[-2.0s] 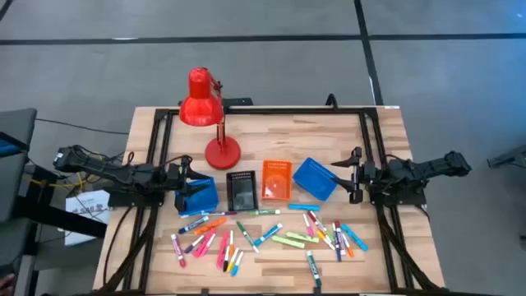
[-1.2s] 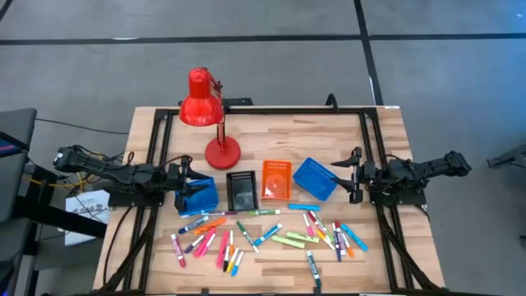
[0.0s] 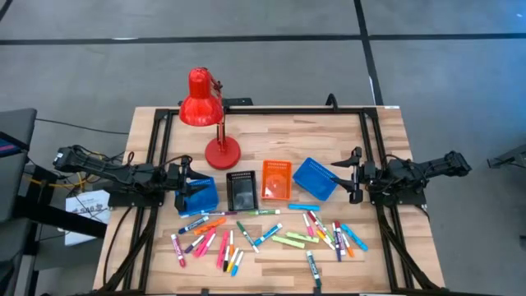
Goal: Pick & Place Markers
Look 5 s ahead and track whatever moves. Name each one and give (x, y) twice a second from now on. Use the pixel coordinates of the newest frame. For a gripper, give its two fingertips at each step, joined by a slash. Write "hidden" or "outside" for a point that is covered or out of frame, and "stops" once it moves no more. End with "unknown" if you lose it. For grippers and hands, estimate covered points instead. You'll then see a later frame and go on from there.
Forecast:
robot's left gripper: (210, 178)/(210, 185) (210, 178)/(210, 185) (210, 178)/(210, 185) (210, 178)/(210, 185) (210, 181)/(209, 187) (208, 192)/(204, 198) (228, 202)/(226, 209) (208, 226)/(207, 233) (188, 238)/(189, 244) (187, 228)/(189, 234) (189, 221)/(190, 227)
robot's right gripper: (330, 178)/(330, 165) (330, 178)/(330, 165) (330, 178)/(330, 165) (330, 178)/(330, 165) (330, 178)/(330, 165) (330, 178)/(330, 166) (334, 169)/(334, 156) (336, 167)/(337, 155) stops

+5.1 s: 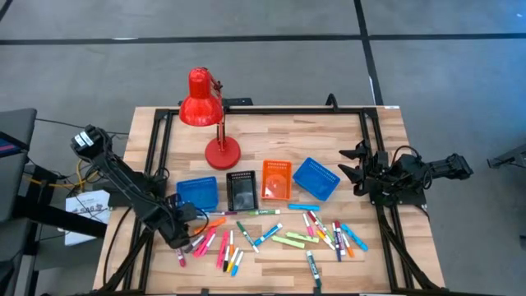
blue plastic basket: (197, 194) (198, 193) (200, 187) (200, 186) (200, 185) (201, 179) (203, 169) (203, 168) (201, 171) (200, 175) (202, 176)
dark blue whiteboard marker: hidden hidden hidden hidden hidden (206, 203) (209, 186) hidden hidden hidden hidden
white marker with blue cap: (197, 211) (198, 210) (199, 203) (200, 202) (200, 201) (201, 200) hidden (201, 199) stops
robot's left gripper: (188, 219)/(189, 225) (193, 218)/(193, 222) (194, 208)/(194, 216) (198, 201)/(197, 208) (202, 209)/(202, 212) (217, 198)/(218, 201) (214, 177)/(214, 180) (207, 162)/(207, 165) (206, 173)/(206, 177) (216, 181)/(217, 189) (220, 194)/(219, 200)
robot's right gripper: (338, 165)/(338, 152) (338, 165)/(339, 152) (338, 165)/(339, 152) (338, 165)/(339, 152) (338, 165)/(339, 152) (341, 163)/(341, 150) (334, 168)/(334, 156) (325, 171)/(325, 158) (317, 172)/(317, 159) (305, 174)/(306, 161) (275, 195)/(274, 181)

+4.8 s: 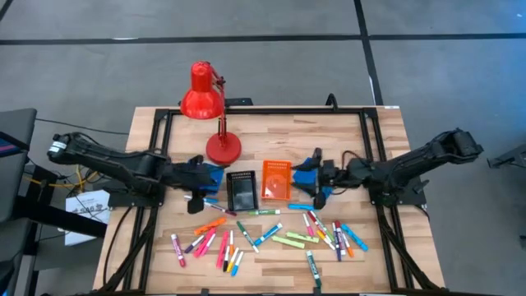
light green whiteboard marker: (265, 212) (265, 212) (265, 212) (265, 212) (261, 205) (244, 195) (235, 196) (234, 196) (234, 196) (234, 195) (230, 191)
robot's left gripper: (218, 184)/(218, 192) (222, 198)/(222, 205) (223, 199)/(223, 206) (224, 200)/(224, 206) (226, 200)/(226, 207) (230, 201)/(230, 207) (233, 194)/(233, 201) (234, 193)/(235, 200) (236, 193)/(236, 200) (236, 192)/(236, 197) (233, 190)/(234, 194)
robot's right gripper: (289, 184)/(288, 171) (268, 213)/(267, 199) (268, 221)/(268, 208) (269, 216)/(269, 209) (268, 214)/(268, 211) (247, 193)/(247, 190) (240, 198)/(239, 195) (241, 198)/(240, 194) (240, 198)/(239, 194) (240, 197)/(239, 193) (243, 193)/(243, 181)

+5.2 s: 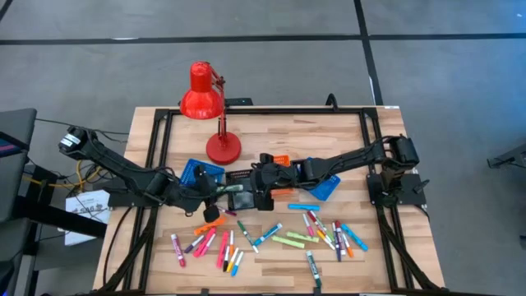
light green whiteboard marker: (228, 189) (198, 173) hidden hidden (193, 177) (193, 177) (193, 177) (193, 177) (193, 177) hidden hidden
orange highlighter: (210, 225) (210, 225) (210, 225) (210, 225) (210, 225) (210, 225) (209, 224) (210, 223) (225, 203) (235, 186) (240, 187)
robot's left gripper: (228, 186)/(229, 189) (200, 172)/(202, 175) (196, 170)/(200, 172) (215, 167)/(219, 173) (214, 204)/(214, 209) (208, 222)/(208, 227) (208, 222)/(208, 227) (208, 222)/(209, 225) (226, 198)/(226, 202) (235, 183)/(235, 186) (242, 184)/(241, 188)
robot's right gripper: (248, 191)/(248, 176) (248, 191)/(249, 177) (246, 192)/(247, 177) (243, 193)/(243, 179) (244, 213)/(242, 198) (246, 219)/(243, 205) (246, 219)/(243, 205) (246, 219)/(243, 205) (250, 223)/(248, 209) (256, 228)/(254, 213) (255, 224)/(253, 210)

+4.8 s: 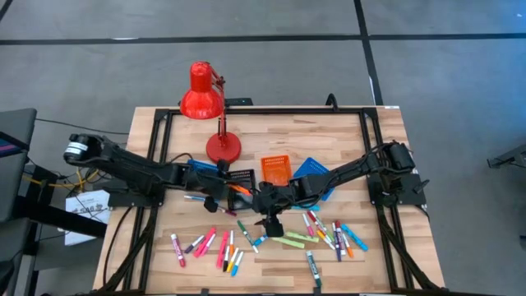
light blue whiteboard marker: (268, 234) (268, 234) (268, 234) (268, 234) (265, 234) (261, 229) (254, 217) (245, 203) (237, 190) (235, 187) (233, 186)
robot's left gripper: (238, 184)/(237, 188) (244, 183)/(242, 189) (241, 190)/(240, 198) (233, 204)/(231, 210) (234, 203)/(232, 209) (235, 202)/(234, 208) (236, 195)/(235, 201) (229, 189)/(228, 195) (229, 184)/(229, 195) (230, 183)/(230, 194) (237, 182)/(238, 189)
robot's right gripper: (256, 225)/(253, 210) (256, 224)/(254, 210) (259, 225)/(257, 211) (270, 235)/(266, 221) (273, 232)/(270, 220) (270, 227)/(269, 224) (257, 202)/(257, 198) (246, 191)/(247, 187) (247, 193)/(247, 188) (246, 190)/(246, 186) (244, 187)/(244, 183)

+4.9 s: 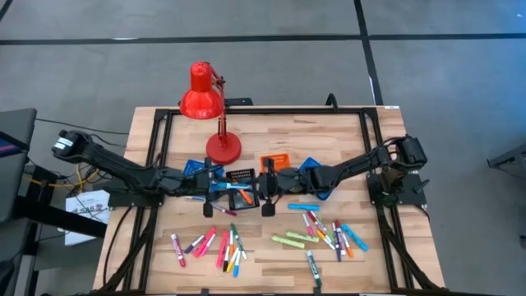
light blue whiteboard marker: (233, 186) (234, 185) (232, 183) (215, 178) hidden hidden (202, 177) (202, 177) (203, 178) (204, 183) (204, 183)
white marker with purple cap: (220, 209) (220, 209) (220, 209) (220, 209) (220, 209) (220, 209) (220, 209) (220, 209) (220, 211) (223, 216) (229, 203)
white marker with blue cap: (201, 199) (201, 199) (201, 199) (201, 199) (201, 199) (201, 199) (201, 199) hidden hidden hidden (199, 214)
robot's left gripper: (236, 182)/(237, 189) (237, 183)/(238, 187) (234, 181)/(235, 185) (217, 176)/(219, 179) (206, 176)/(208, 178) (206, 167)/(211, 173) (213, 199)/(213, 206) (225, 206)/(224, 213) (223, 209)/(222, 213) (224, 216)/(224, 217) (227, 202)/(227, 204)
robot's right gripper: (244, 188)/(244, 184) (244, 187)/(244, 180) (247, 193)/(248, 179) (250, 199)/(251, 185) (251, 201)/(251, 187) (248, 201)/(249, 186) (249, 207)/(248, 192) (249, 207)/(248, 192) (249, 207)/(248, 192) (249, 208)/(248, 193) (241, 213)/(239, 198)

